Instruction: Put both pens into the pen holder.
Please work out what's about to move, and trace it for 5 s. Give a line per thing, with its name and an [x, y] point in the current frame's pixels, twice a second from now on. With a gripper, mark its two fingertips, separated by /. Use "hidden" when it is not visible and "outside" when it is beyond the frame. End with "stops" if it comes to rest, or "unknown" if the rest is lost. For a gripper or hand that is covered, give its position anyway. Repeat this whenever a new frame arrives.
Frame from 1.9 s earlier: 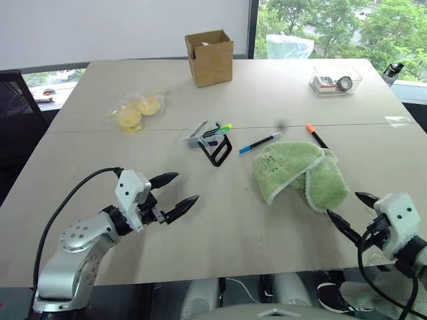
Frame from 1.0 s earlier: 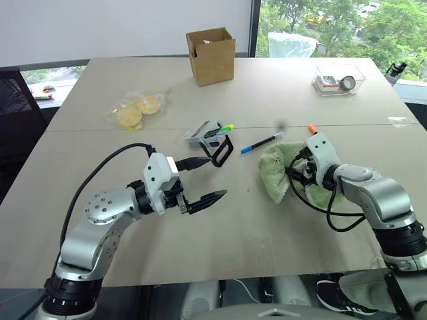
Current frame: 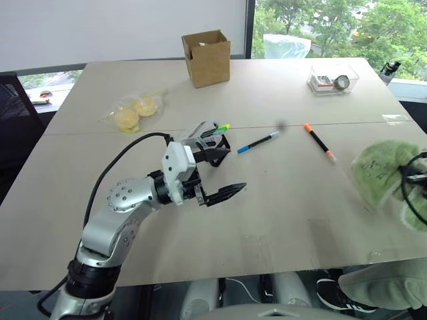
green towel: [396, 181] [387, 187] [392, 191] stops
orange and black pen: [320, 143] [316, 141] [327, 143] [315, 145] [272, 150] [243, 142] [222, 124] [216, 125] [213, 131] hidden hidden
left gripper: [231, 151]/[247, 183] [229, 155]/[244, 188] [223, 153]/[242, 184] [233, 145]/[253, 165] [247, 130]/[257, 136] [249, 115]/[253, 116] [241, 96]/[246, 103] [236, 103]/[240, 111] [229, 109]/[238, 125] [256, 105]/[276, 136] [266, 119]/[288, 137]
right gripper: [398, 169]/[402, 167] [366, 141]/[396, 129] [318, 145]/[332, 138] [313, 147]/[317, 145] [268, 154]/[272, 151] [252, 162]/[262, 150] [267, 171]/[285, 151] [274, 173]/[294, 147] [282, 175]/[302, 145] [292, 177]/[315, 149] [300, 174]/[328, 147]

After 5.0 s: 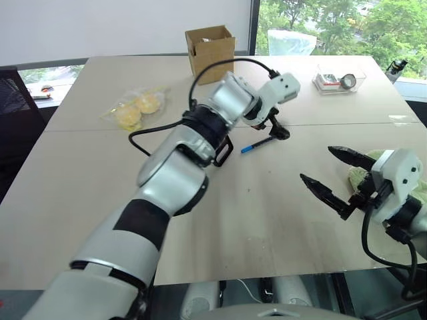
blue and black pen: [261, 142] [265, 141] [266, 141] [266, 141] hidden [269, 154] [254, 180] [251, 185] [257, 184] [255, 151] [252, 110]
left gripper: [266, 119]/[288, 137] [259, 129]/[270, 141] [261, 136]/[266, 145] [268, 135]/[277, 138] [264, 141]/[270, 149] [264, 148]/[268, 157] [242, 172]/[247, 187] [254, 178]/[259, 196] [269, 179]/[274, 187] [270, 141]/[274, 147] [268, 94]/[272, 101]
right gripper: [300, 174]/[328, 147] [301, 175]/[332, 150] [301, 176]/[332, 151] [298, 173]/[328, 147] [297, 176]/[328, 153] [299, 182]/[330, 159] [310, 219]/[335, 190] [313, 227]/[338, 198] [309, 223]/[335, 197] [305, 205]/[332, 176] [302, 182]/[328, 151]

